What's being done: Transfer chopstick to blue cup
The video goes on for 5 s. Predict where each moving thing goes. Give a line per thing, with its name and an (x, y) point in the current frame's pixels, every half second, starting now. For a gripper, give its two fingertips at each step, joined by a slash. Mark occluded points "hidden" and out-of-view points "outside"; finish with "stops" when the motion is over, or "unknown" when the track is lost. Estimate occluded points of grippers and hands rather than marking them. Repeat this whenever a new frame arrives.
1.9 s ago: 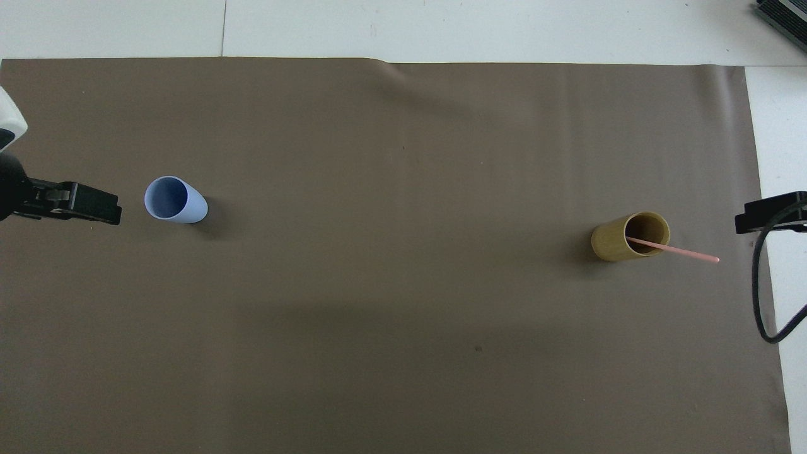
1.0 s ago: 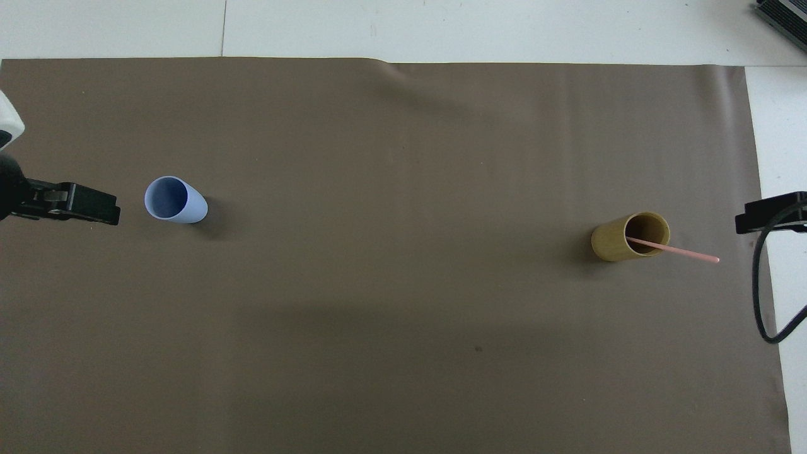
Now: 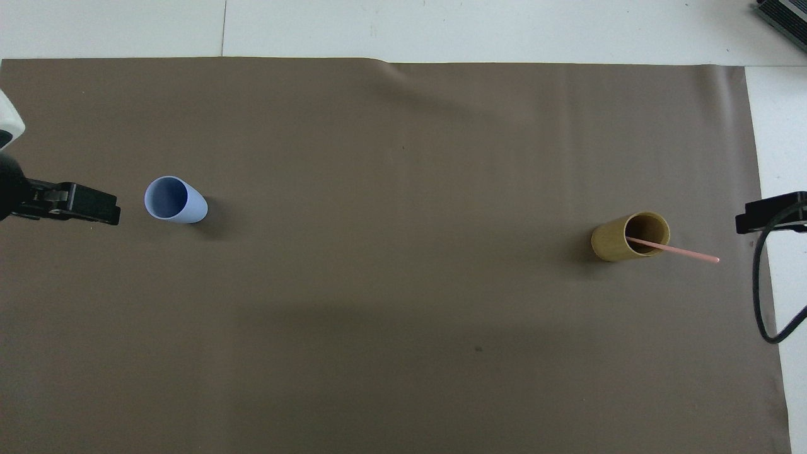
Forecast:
robot's left gripper: (110, 214)/(34, 210) (110, 214)/(34, 210) (110, 214)/(34, 210) (110, 209)/(34, 205) (107, 205)/(31, 202) (109, 208)/(34, 204) (111, 208)/(35, 205) (110, 208)/(35, 205) (109, 208)/(34, 205) (105, 194)/(38, 191) (130, 185)/(75, 183)

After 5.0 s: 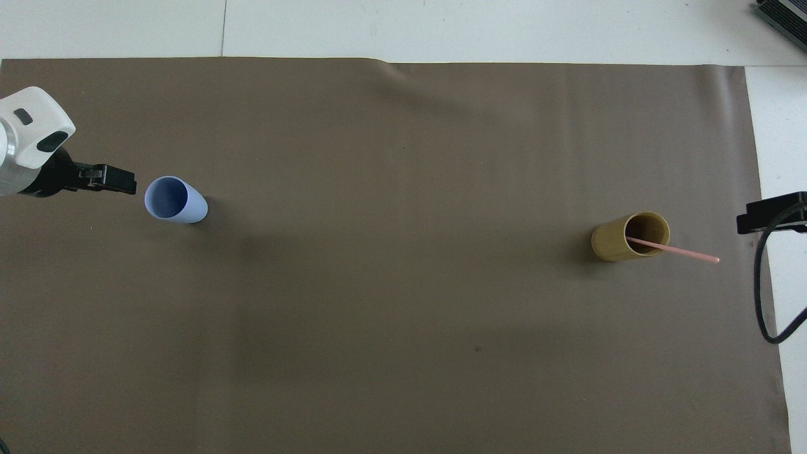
blue cup: (177, 201) (177, 201) (177, 201) (180, 201) (243, 206) (344, 227) (398, 254) (416, 268) stops
robot's left gripper: (129, 185)/(73, 183) (158, 197)/(108, 195) (164, 196)/(131, 195) (153, 196)/(150, 196) (209, 199)/(207, 199) (329, 226)/(326, 226) (384, 258)/(382, 258) (396, 266)/(391, 267) (403, 257)/(363, 260) (322, 238)/(265, 239) (191, 187)/(126, 189)
robot's right gripper: outside/(746, 223) outside/(746, 223) outside/(746, 223) outside/(746, 223) outside/(746, 223) outside/(746, 223) outside/(746, 223) outside/(746, 223) outside/(746, 223) outside/(746, 223) (788, 222)/(724, 245)

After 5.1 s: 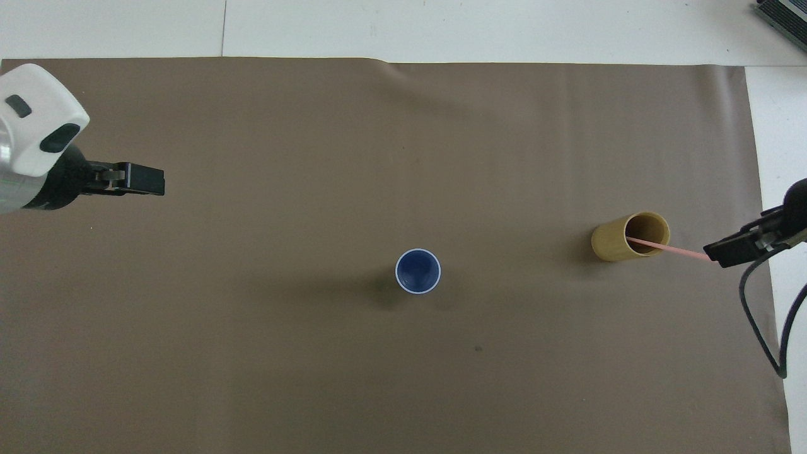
pink chopstick: (664, 247) (664, 247) (664, 247) (663, 250) (676, 250) (698, 248) (655, 270) (534, 300) (454, 301) (422, 300) (423, 289)
robot's left gripper: (155, 184)/(86, 185) (74, 196)/outside (76, 210)/outside stops
robot's right gripper: (768, 218)/(714, 250) (723, 226)/(692, 269) (708, 239)/(685, 282) (701, 258)/(696, 268) (707, 260)/(705, 263) (760, 265)/(758, 269) (712, 298)/(708, 302) (574, 346)/(569, 348) (477, 356)/(472, 357) (438, 348)/(434, 348) (433, 328)/(429, 328)

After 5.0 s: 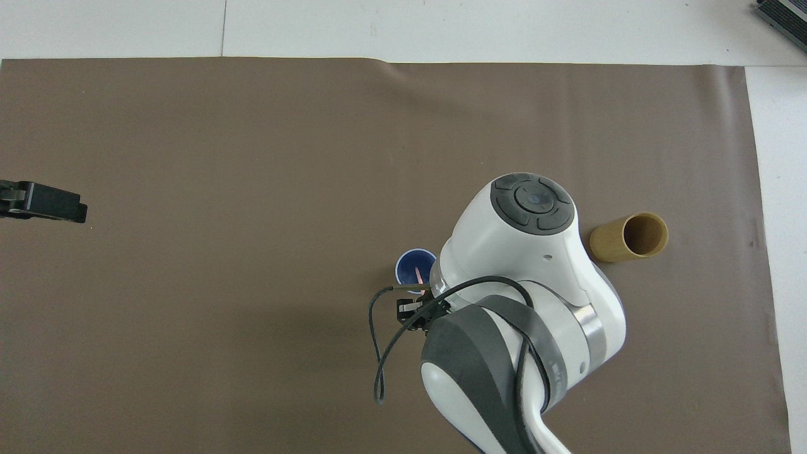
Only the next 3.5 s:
robot's right gripper: (433, 330)/(429, 329) (459, 313)/(426, 312) (520, 271)/(464, 270) (612, 232)/(552, 236) (702, 232)/(633, 236) (801, 226)/(720, 224) outside/(759, 230) outside/(744, 237)

